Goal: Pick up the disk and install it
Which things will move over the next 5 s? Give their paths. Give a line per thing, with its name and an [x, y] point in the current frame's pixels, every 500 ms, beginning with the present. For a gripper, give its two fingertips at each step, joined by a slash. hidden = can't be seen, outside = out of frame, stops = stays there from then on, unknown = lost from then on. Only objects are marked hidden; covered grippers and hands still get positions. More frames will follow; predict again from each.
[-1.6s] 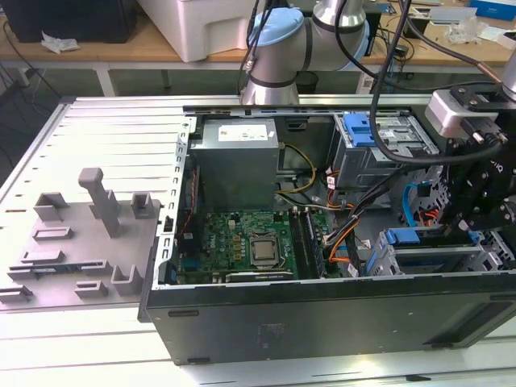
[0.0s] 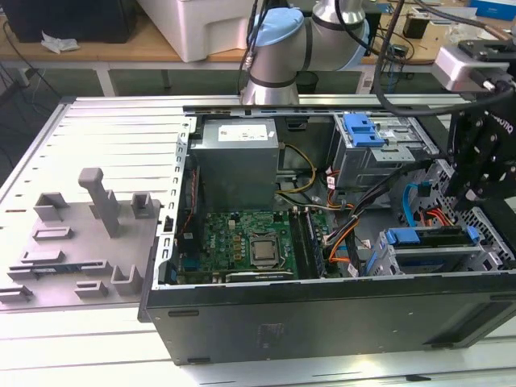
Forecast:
gripper: [453, 195]/[461, 207] [449, 184]/[457, 196] [448, 181]/[456, 192] [448, 182]/[456, 193] [448, 182]/[456, 193] [449, 182]/[457, 193] [449, 183]/[457, 194] [449, 183]/[457, 194] [449, 183]/[458, 194] [447, 180]/[455, 190] [442, 180]/[450, 190]

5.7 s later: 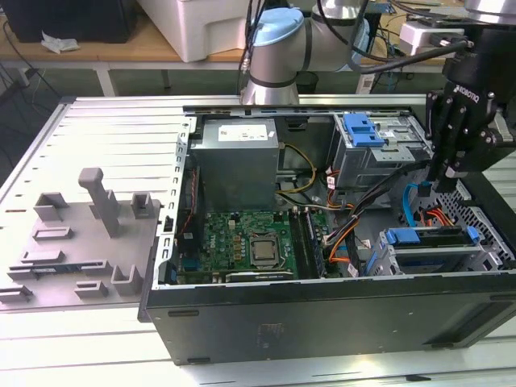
gripper: [434, 181]/[442, 190] [420, 179]/[428, 188] [422, 184]/[430, 192] [421, 183]/[429, 191] [424, 183]/[432, 191] [424, 183]/[432, 191] [422, 183]/[430, 191] [421, 184]/[428, 192] stops

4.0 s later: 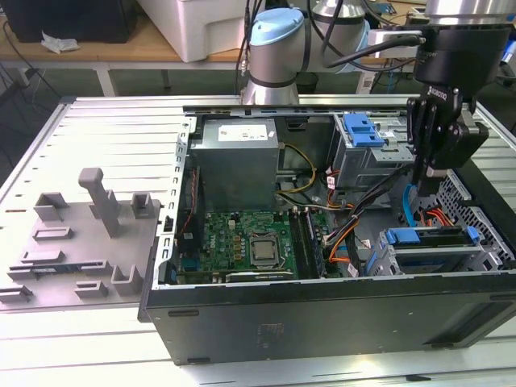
gripper: [420, 184]/[427, 192] [419, 185]/[426, 193] [419, 186]/[426, 194] [419, 186]/[427, 194] [423, 190]/[425, 192] [423, 191]/[426, 193] [424, 191]/[426, 193] [424, 191]/[426, 193] [424, 191]/[426, 193] [427, 193]/[429, 195] [429, 196]/[431, 199]

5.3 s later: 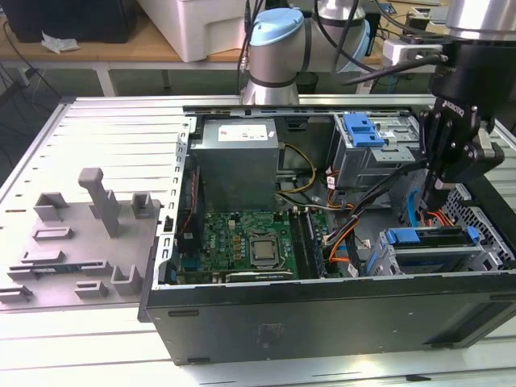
gripper: [432, 200]/[434, 202] [437, 205]/[439, 209] [435, 206]/[437, 210] [435, 207]/[438, 210] [436, 209]/[438, 212] [437, 211]/[440, 214] [438, 212]/[440, 215] [438, 212]/[440, 215] stops

